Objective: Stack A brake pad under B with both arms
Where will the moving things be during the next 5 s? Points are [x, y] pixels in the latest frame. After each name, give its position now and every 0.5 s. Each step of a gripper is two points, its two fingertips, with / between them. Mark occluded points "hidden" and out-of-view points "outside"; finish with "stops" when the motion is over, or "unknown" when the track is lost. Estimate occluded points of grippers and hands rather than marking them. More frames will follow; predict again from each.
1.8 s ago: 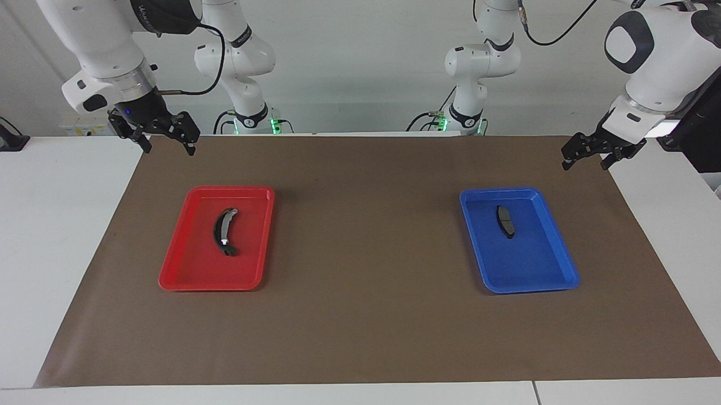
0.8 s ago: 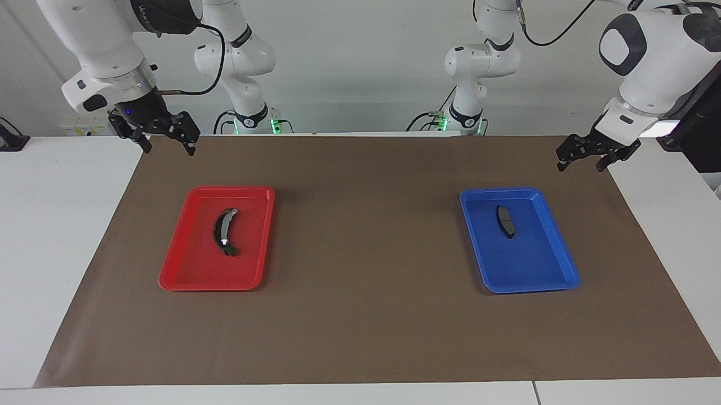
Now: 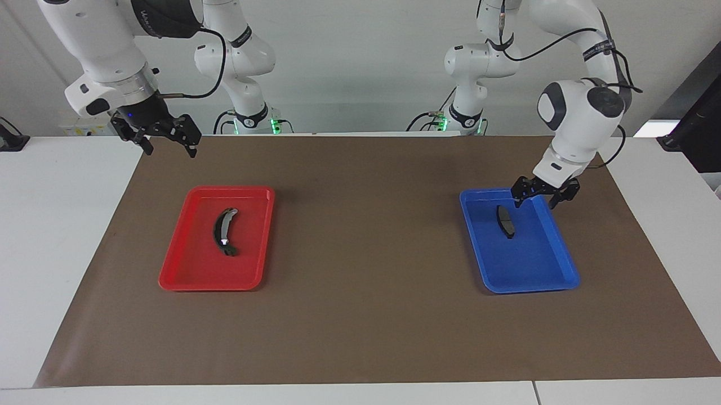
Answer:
small dark brake pad: [506, 220] [506, 220] [507, 221] [511, 222] [465, 219] [413, 223] [382, 226] stops
curved brake shoe: [225, 231] [225, 231] [225, 231] [225, 231] [224, 231] [222, 231] [221, 230] [241, 226] [305, 219] [366, 218] [383, 222]
robot's left gripper: [521, 204]/[552, 205] [502, 218]/[529, 218] [497, 216]/[517, 216] [504, 216]/[516, 216] [461, 213]/[474, 212] [384, 216]/[395, 216] [370, 221]/[394, 221] [407, 217]/[437, 215] [486, 195]/[520, 195] [550, 169]/[585, 167] [566, 157]/[602, 155]
robot's right gripper: [150, 152]/[191, 155] [173, 190]/[210, 190] [202, 228]/[234, 225] [204, 236]/[235, 232] [208, 237]/[234, 234] [215, 237]/[229, 235] [212, 237]/[226, 236] [226, 231]/[241, 230] [294, 219]/[309, 217] [353, 222]/[367, 220] [371, 227]/[384, 225]

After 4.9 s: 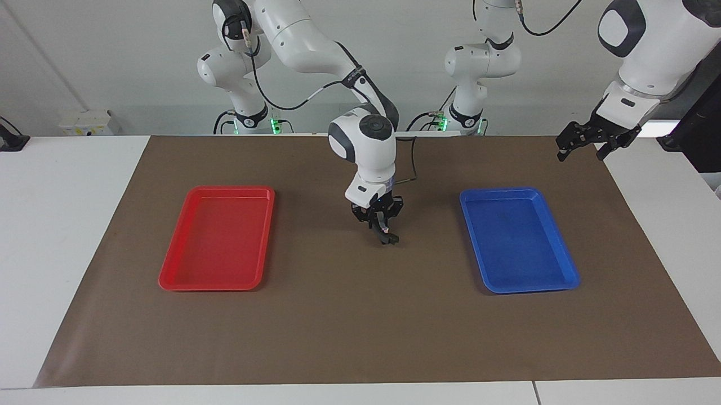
robot's right gripper: [371, 228]/[384, 226] [369, 228]/[382, 226] [370, 227]/[383, 225] [369, 228]/[382, 226] [369, 228]/[383, 226] [357, 225]/[388, 223] [276, 218]/[310, 223] [192, 204]/[229, 211] [158, 181]/[195, 187] [146, 143]/[186, 151] [146, 147]/[186, 155]

